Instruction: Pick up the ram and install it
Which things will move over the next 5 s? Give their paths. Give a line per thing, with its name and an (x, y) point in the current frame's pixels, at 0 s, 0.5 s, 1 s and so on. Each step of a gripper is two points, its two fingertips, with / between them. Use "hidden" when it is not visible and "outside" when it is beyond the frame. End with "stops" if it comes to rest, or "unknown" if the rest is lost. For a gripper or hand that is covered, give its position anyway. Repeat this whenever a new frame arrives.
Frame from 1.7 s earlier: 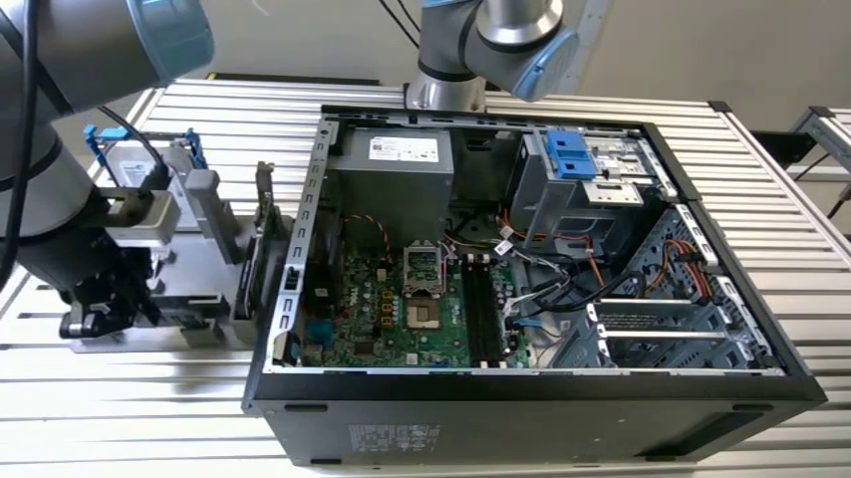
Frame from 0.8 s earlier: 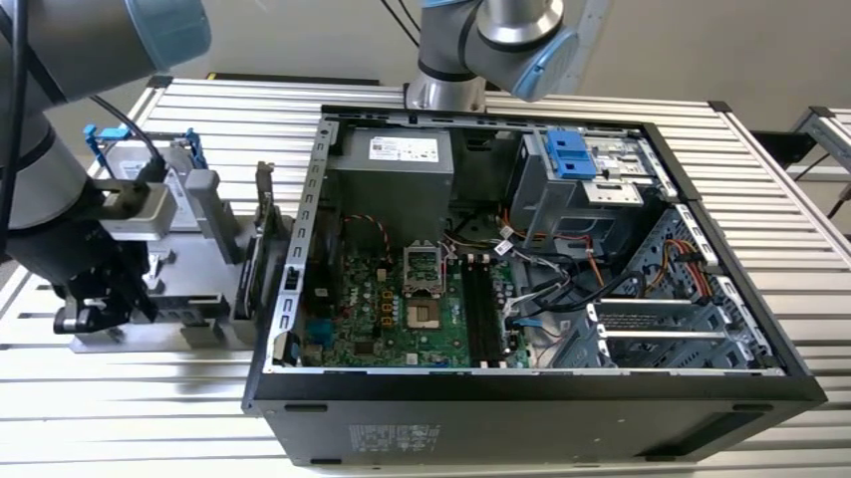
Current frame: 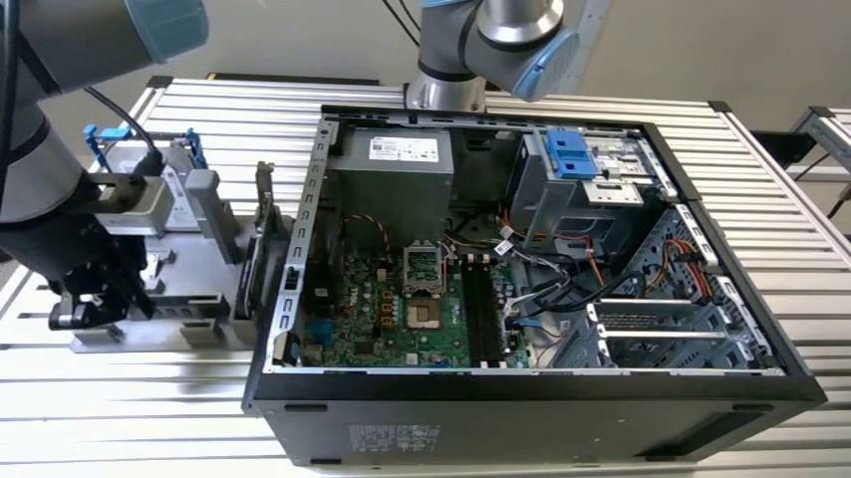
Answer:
RAM stick: (132, 312) (129, 310) (127, 308) (125, 305) (123, 302) (121, 300) (118, 297) (116, 294) (114, 291) stops
gripper: (141, 312)/(141, 312) (139, 310)/(139, 310) (137, 307)/(137, 307) (135, 304)/(135, 304) (133, 302)/(133, 302) (131, 299)/(131, 299) (129, 296)/(129, 296) (126, 293)/(126, 293) (124, 290)/(124, 290) (122, 288)/(122, 288) (120, 285)/(120, 285)

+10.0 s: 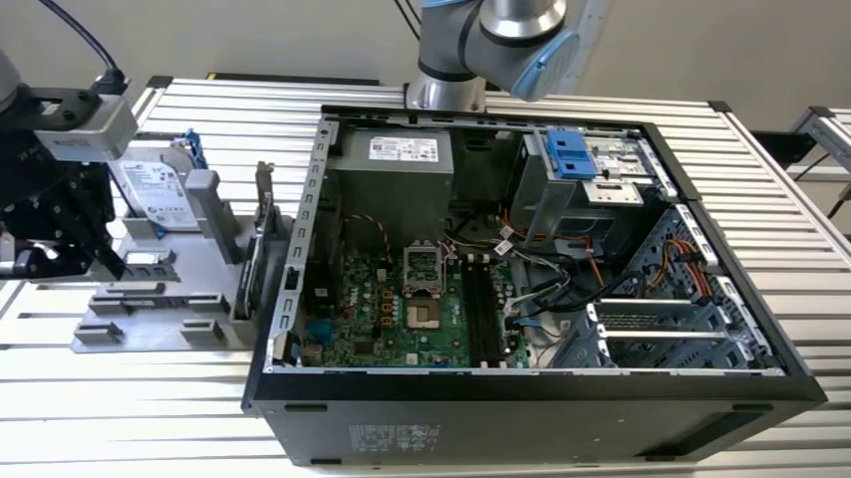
RAM stick: (100, 274) (99, 273) (98, 271) (97, 270) (96, 267) (94, 265) (93, 263) (92, 261) stops
gripper: (110, 272)/(110, 272) (110, 271)/(110, 271) (109, 270)/(109, 270) (108, 269)/(108, 269) (106, 267)/(106, 267) (104, 264)/(104, 264) (103, 262)/(103, 262) (101, 260)/(101, 260) stops

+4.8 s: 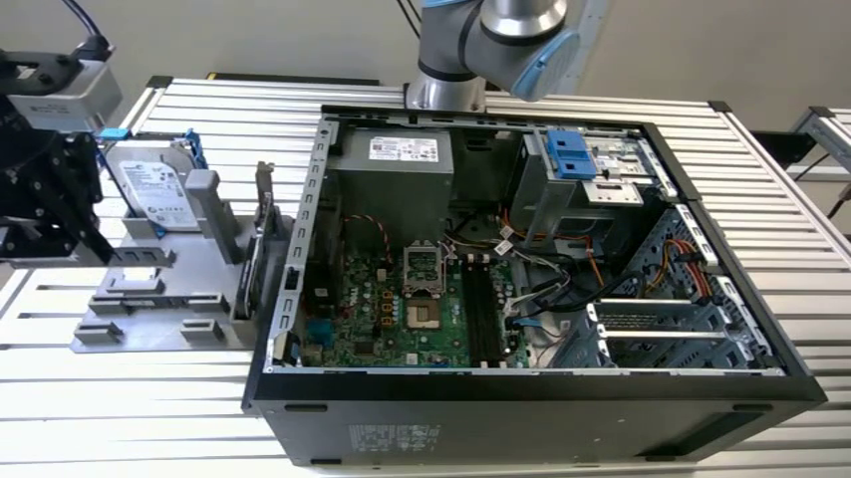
RAM stick: (88, 258) (86, 256) (84, 254) (82, 252) (80, 249) (77, 246) (75, 242) (72, 239) (70, 236) stops
gripper: (98, 256)/(98, 256) (97, 254)/(97, 254) (96, 253)/(96, 253) (94, 250)/(94, 250) (91, 247)/(91, 247) (89, 244)/(89, 244) (86, 240)/(86, 240) (84, 237)/(84, 237) (82, 234)/(82, 234) stops

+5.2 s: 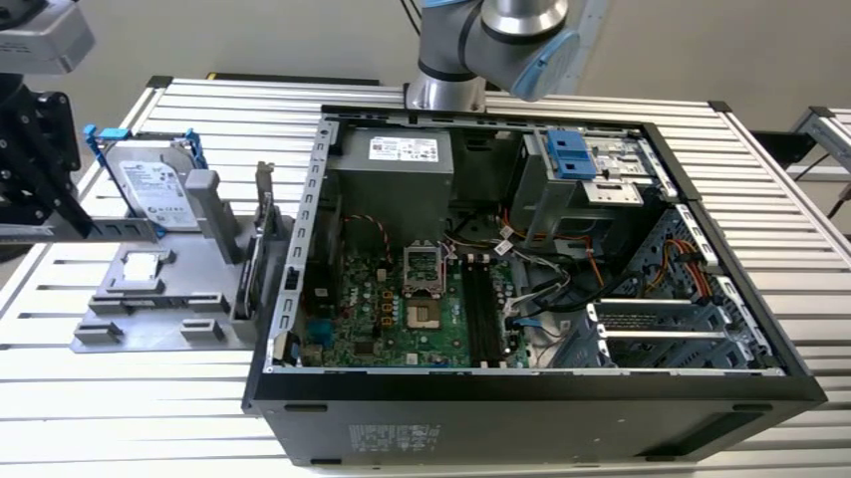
RAM stick: (66, 231) (65, 229) (63, 228) (62, 227) (61, 226) (60, 224) (57, 221) (54, 218) (51, 214) (48, 210) (43, 204)
gripper: (77, 229)/(77, 229) (76, 227)/(76, 227) (75, 226)/(75, 226) (74, 225)/(74, 225) (74, 224)/(74, 224) (72, 222)/(72, 222) (70, 219)/(70, 219) (67, 215)/(67, 215) (64, 211)/(64, 211) (60, 206)/(60, 206) (57, 202)/(57, 202)

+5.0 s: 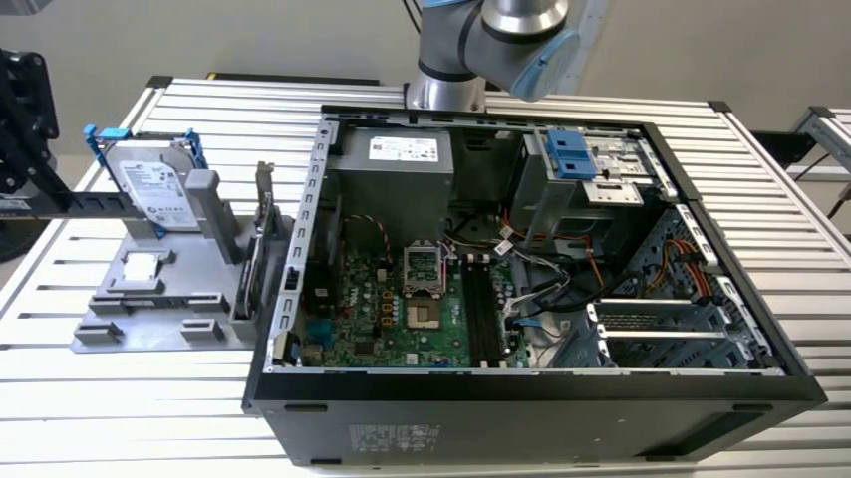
RAM stick: (43, 204) (39, 201) (36, 198) (33, 195) (32, 194) (34, 193) (38, 193) (42, 193) (48, 193) (53, 193) (59, 193)
gripper: (57, 202)/(57, 202) (54, 198)/(54, 198) (52, 195)/(52, 195) (49, 192)/(49, 192) (48, 190)/(48, 190) (50, 190)/(50, 190) (54, 191)/(54, 191) (59, 191)/(59, 191) (65, 191)/(65, 191) (70, 191)/(70, 191) (75, 191)/(75, 191)

